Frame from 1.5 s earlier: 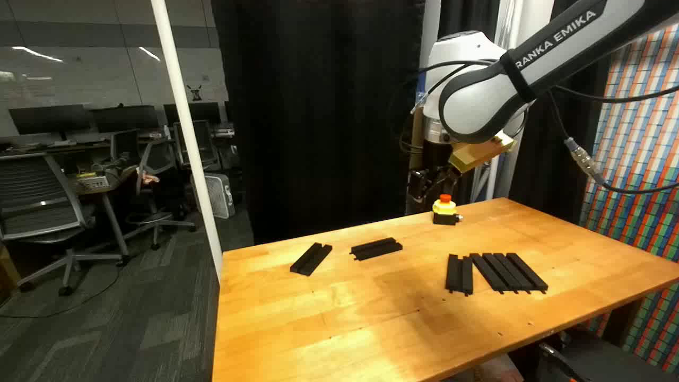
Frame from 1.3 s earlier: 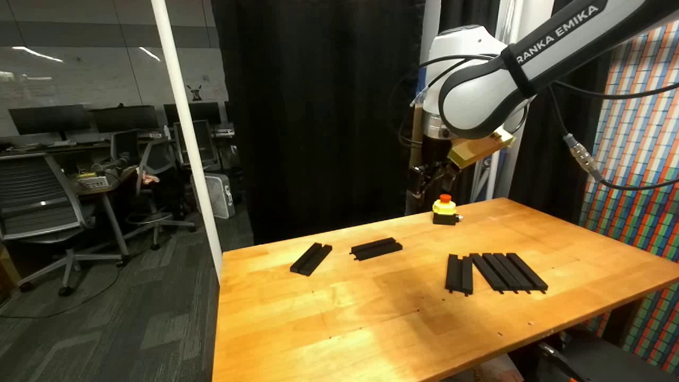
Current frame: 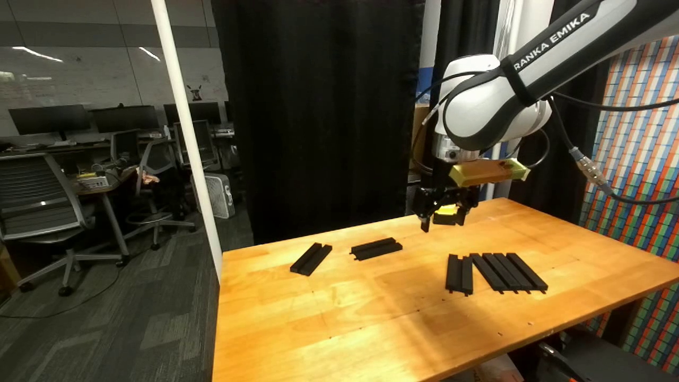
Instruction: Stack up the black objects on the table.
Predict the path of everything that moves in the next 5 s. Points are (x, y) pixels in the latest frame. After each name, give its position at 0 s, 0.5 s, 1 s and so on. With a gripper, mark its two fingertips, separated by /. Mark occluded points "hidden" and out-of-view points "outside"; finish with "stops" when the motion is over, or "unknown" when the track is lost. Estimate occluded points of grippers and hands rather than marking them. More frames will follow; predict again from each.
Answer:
black grooved track piece: (459, 274) (459, 274) (459, 274) (459, 274) (459, 274) (459, 274) (459, 274) (462, 271) (471, 261) (481, 258) (495, 263)
gripper: (458, 223)/(426, 230) (463, 233)/(429, 236) (459, 252)/(425, 251) (465, 267)/(431, 263) (472, 274)/(438, 268) (477, 278)/(442, 271) (475, 283)/(445, 276) (472, 279)/(447, 273) (476, 262)/(451, 258) (498, 259)/(472, 256) (516, 260)/(490, 261)

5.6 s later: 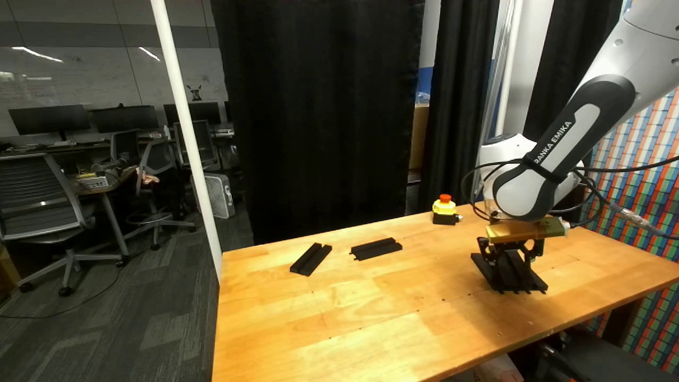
black grooved track piece: (510, 270) (509, 271) (502, 267) (487, 265) (471, 263) (464, 261) (458, 261) stops
black grooved track piece: (495, 272) (495, 272) (488, 270) (471, 267) (457, 266) stops
gripper: (525, 268)/(498, 270) (524, 270)/(497, 273) (516, 267)/(490, 271) (498, 264)/(474, 268) (480, 263)/(458, 268) (471, 257)/(450, 261) (468, 257)/(445, 260) (467, 260)/(445, 262) stops

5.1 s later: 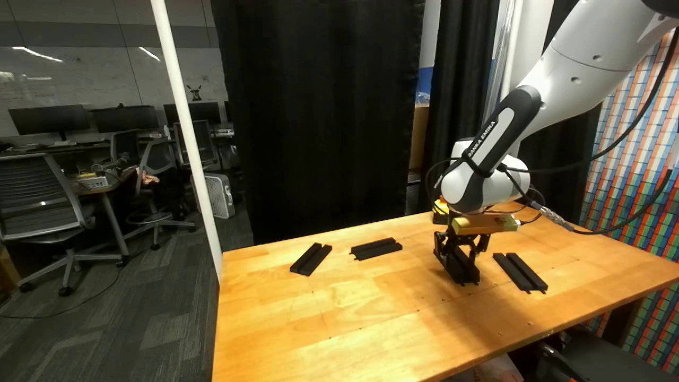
black grooved track piece: (520, 272) (520, 272) (520, 272) (520, 272) (520, 272) (520, 272) (520, 272) (520, 272) (517, 271) (509, 268) (494, 259)
gripper: (470, 263)/(447, 265) (474, 261)/(444, 263) (471, 247)/(441, 249) (503, 247)/(468, 246) (531, 257)/(495, 257) (543, 265)/(507, 266) (544, 278)/(508, 278) (542, 280)/(507, 281) (534, 280)/(508, 280) (529, 279)/(503, 278) (511, 264)/(486, 264)

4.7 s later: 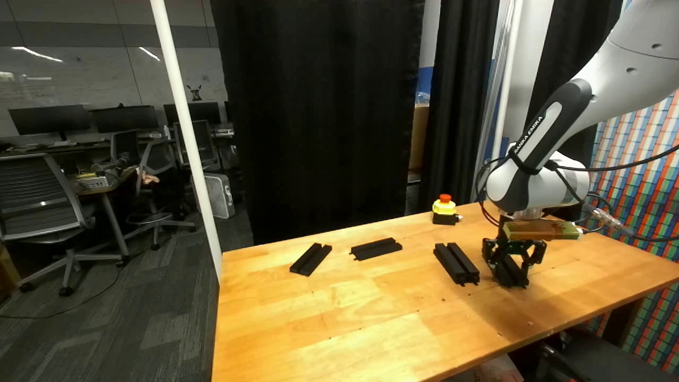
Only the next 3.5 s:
black grooved track piece: (506, 267) (488, 255) (473, 245) (467, 245) (463, 251) (460, 256) stops
gripper: (522, 276)/(496, 275) (505, 259)/(480, 259) (486, 252)/(462, 252) (481, 254)/(458, 254) (479, 259)/(456, 259) (476, 262)/(454, 263) stops

